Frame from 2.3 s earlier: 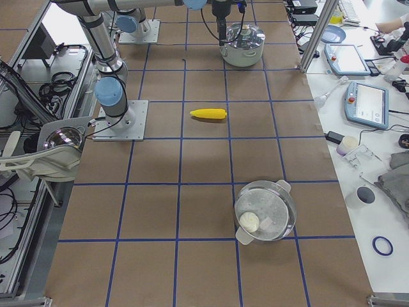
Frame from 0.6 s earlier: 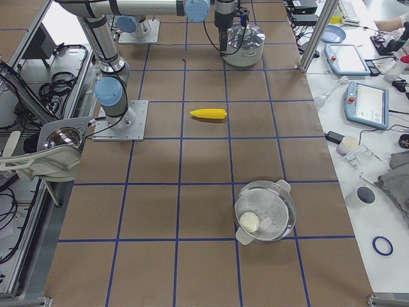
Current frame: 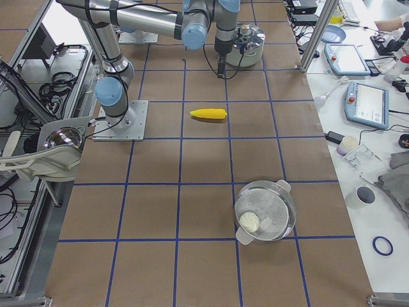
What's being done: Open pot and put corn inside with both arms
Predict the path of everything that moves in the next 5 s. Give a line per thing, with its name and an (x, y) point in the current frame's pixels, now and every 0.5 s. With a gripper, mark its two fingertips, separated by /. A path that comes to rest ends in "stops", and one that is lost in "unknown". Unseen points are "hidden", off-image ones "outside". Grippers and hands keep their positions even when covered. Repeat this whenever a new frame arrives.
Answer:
yellow corn cob: (208, 114) (208, 114) (208, 114) (208, 114) (209, 113) (210, 110) (211, 107) (217, 91) (225, 70) (233, 49) (238, 37)
glass pot lid: (243, 35) (243, 35) (243, 35) (243, 35) (243, 35) (243, 35) (243, 35) (240, 30) (235, 23) (230, 17) (227, 17)
left gripper: (220, 78)/(220, 72) (218, 94)/(218, 88) (216, 110)/(216, 103) (215, 119)/(215, 112) (214, 118)/(214, 111) (215, 115)/(215, 108) (215, 111)/(215, 106) (222, 94)/(222, 89) (230, 74)/(230, 68) (238, 53)/(238, 48) (242, 41)/(242, 36)
right gripper: outside outside outside outside (248, 23)/(247, 18) (248, 26)/(247, 22) (247, 29)/(247, 25) (243, 24)/(242, 21) (238, 18)/(237, 15) (232, 12)/(232, 8) (229, 12)/(228, 9)

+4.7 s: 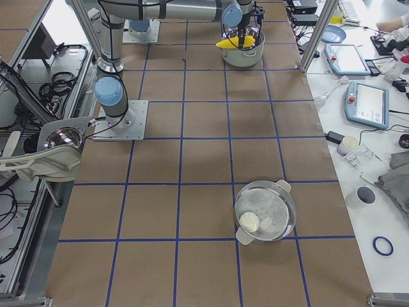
yellow corn cob: (236, 42) (239, 35) (241, 28) (242, 31) (242, 37) (242, 43) stops
glass pot lid: (229, 15) (226, 18) (223, 22) stops
left gripper: (241, 46)/(241, 41) (243, 39)/(243, 34) (245, 31)/(245, 26) (245, 34)/(245, 29) (243, 39)/(243, 34) (242, 45)/(242, 40) (234, 48)/(234, 43) (225, 50)/(225, 44) (228, 50)/(227, 45) (230, 51)/(229, 45) (231, 51)/(230, 45)
right gripper: (231, 10)/(230, 6) (228, 13)/(227, 10) (225, 17)/(224, 14) stops

